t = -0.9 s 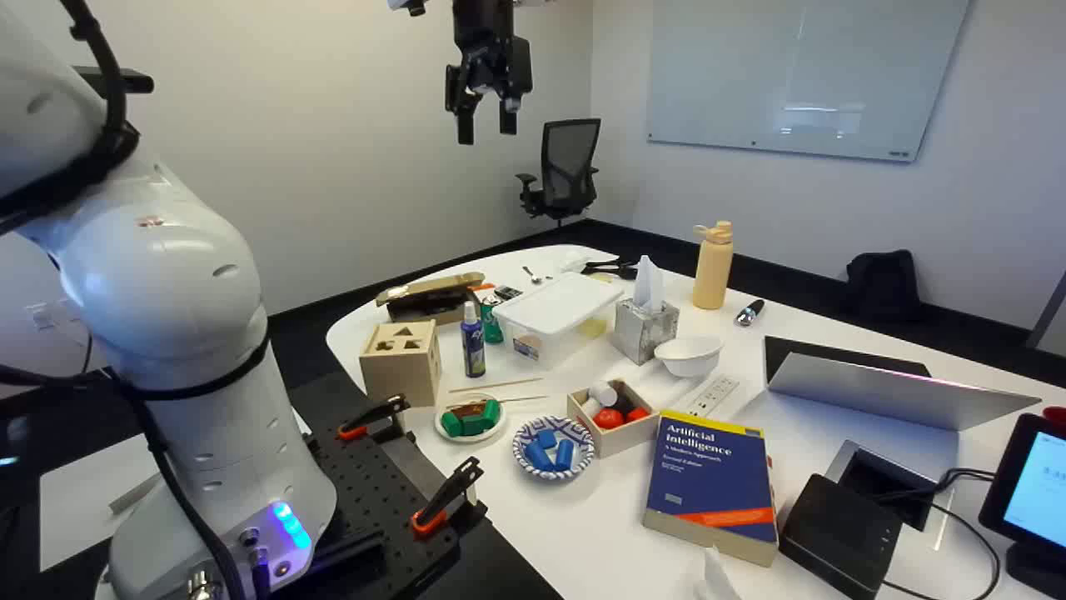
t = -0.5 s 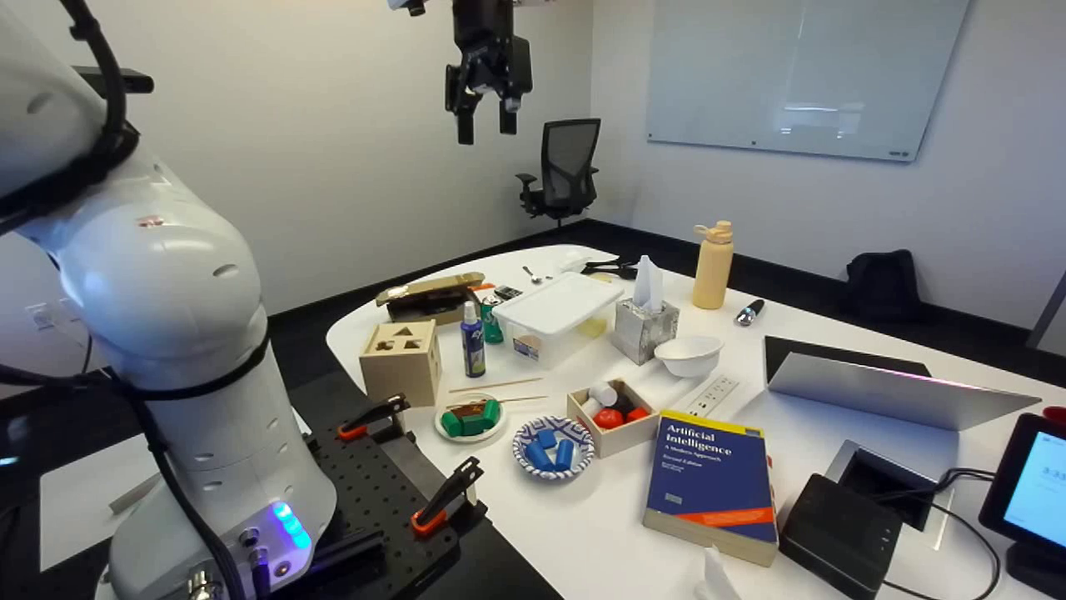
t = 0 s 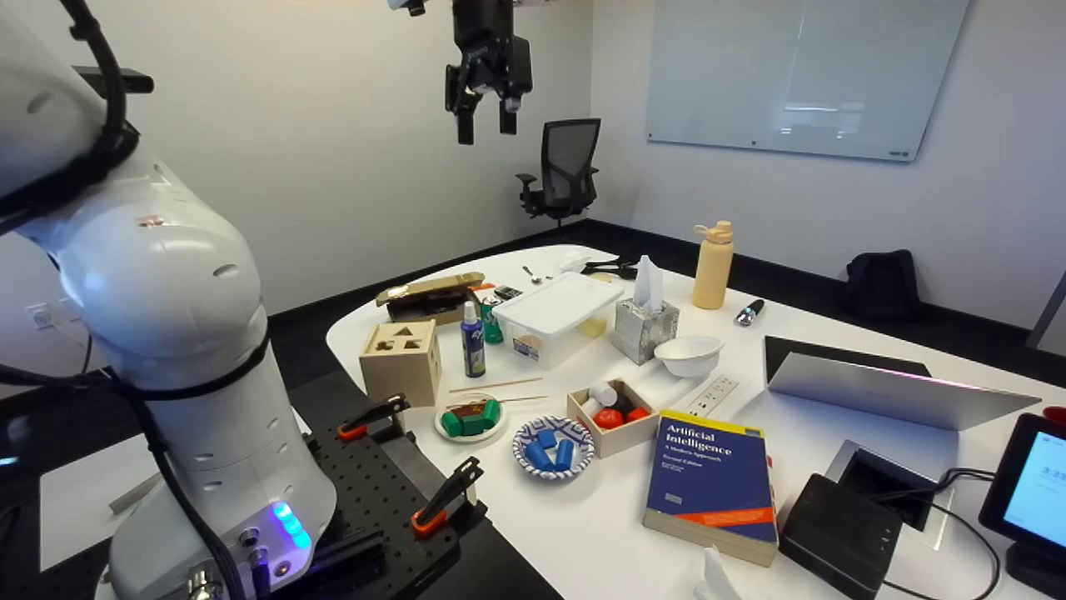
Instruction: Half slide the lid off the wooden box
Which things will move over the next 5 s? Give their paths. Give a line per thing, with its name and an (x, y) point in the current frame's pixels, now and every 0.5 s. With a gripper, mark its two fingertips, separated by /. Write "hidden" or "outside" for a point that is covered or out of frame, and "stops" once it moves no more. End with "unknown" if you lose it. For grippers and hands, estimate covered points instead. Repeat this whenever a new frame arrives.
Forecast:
gripper: (509, 135)/(469, 144) (482, 172)/(442, 171) (400, 235)/(361, 230) (397, 292)/(361, 288) (409, 328)/(374, 324) (412, 336)/(379, 330) (407, 344)/(379, 331) (408, 346)/(383, 331) (411, 342)/(389, 325) (412, 339)/(391, 320) (417, 331)/(397, 312)

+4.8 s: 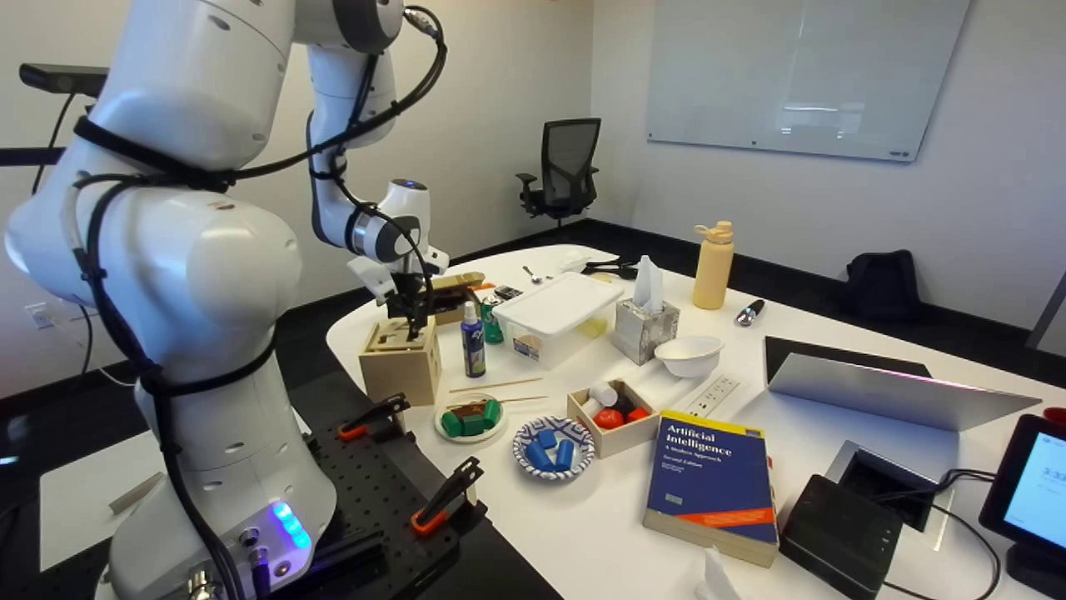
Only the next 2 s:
gripper: (414, 336)/(394, 317) (419, 328)/(399, 309) (421, 328)/(402, 309) (421, 311)/(400, 293) (410, 255)/(382, 245)

